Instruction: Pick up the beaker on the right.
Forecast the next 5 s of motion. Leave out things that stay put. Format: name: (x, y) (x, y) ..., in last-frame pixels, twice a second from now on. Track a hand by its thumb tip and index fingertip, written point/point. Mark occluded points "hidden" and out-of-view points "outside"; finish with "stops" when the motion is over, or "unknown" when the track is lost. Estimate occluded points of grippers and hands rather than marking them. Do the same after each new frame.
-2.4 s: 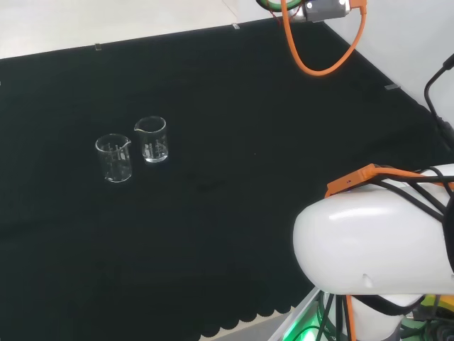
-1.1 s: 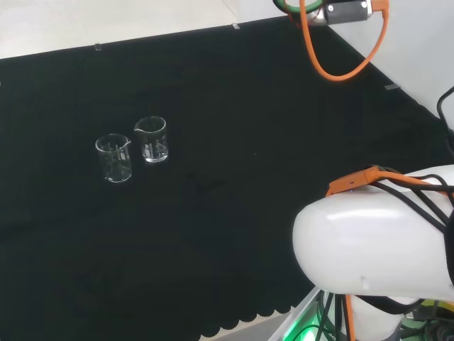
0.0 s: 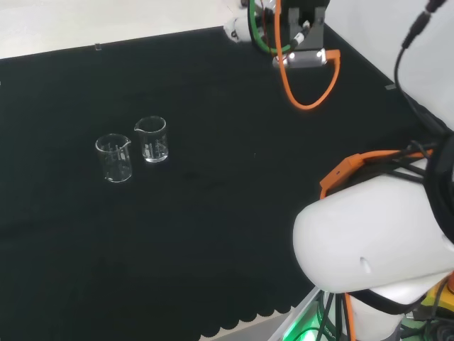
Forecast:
black and white robot hand: (227, 30)/(240, 2) (216, 52)/(227, 25) (203, 72)/(211, 43) (190, 88)/(195, 56) (182, 99)/(185, 67) (178, 109)/(178, 76) (178, 116)/(177, 83) (178, 121)/(175, 88) (175, 127)/(171, 94) (170, 133)/(166, 101) (166, 139)/(160, 107)

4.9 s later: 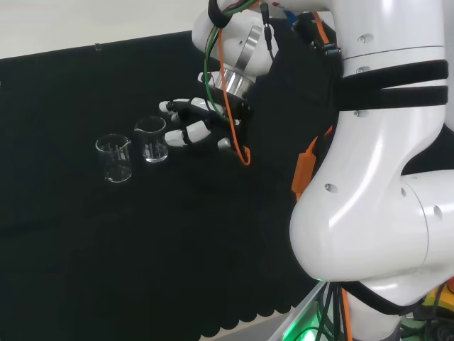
black and white robot hand: (167, 139)/(161, 107) (161, 139)/(155, 108) (158, 139)/(149, 109) (159, 143)/(149, 114) (157, 143)/(148, 114) (155, 143)/(147, 114) (152, 143)/(145, 114) (150, 143)/(143, 115) (148, 144)/(141, 116) (145, 145)/(139, 118) (143, 147)/(136, 122)

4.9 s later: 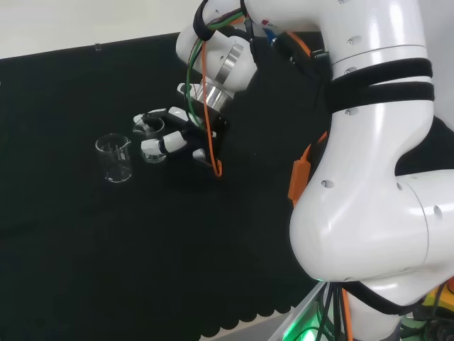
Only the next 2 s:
clear glass beaker with liquid: (151, 140) (150, 142) (151, 137) (154, 135) (157, 131)
robot's hand: (144, 131) (142, 133) (143, 129) (146, 126) (149, 123)

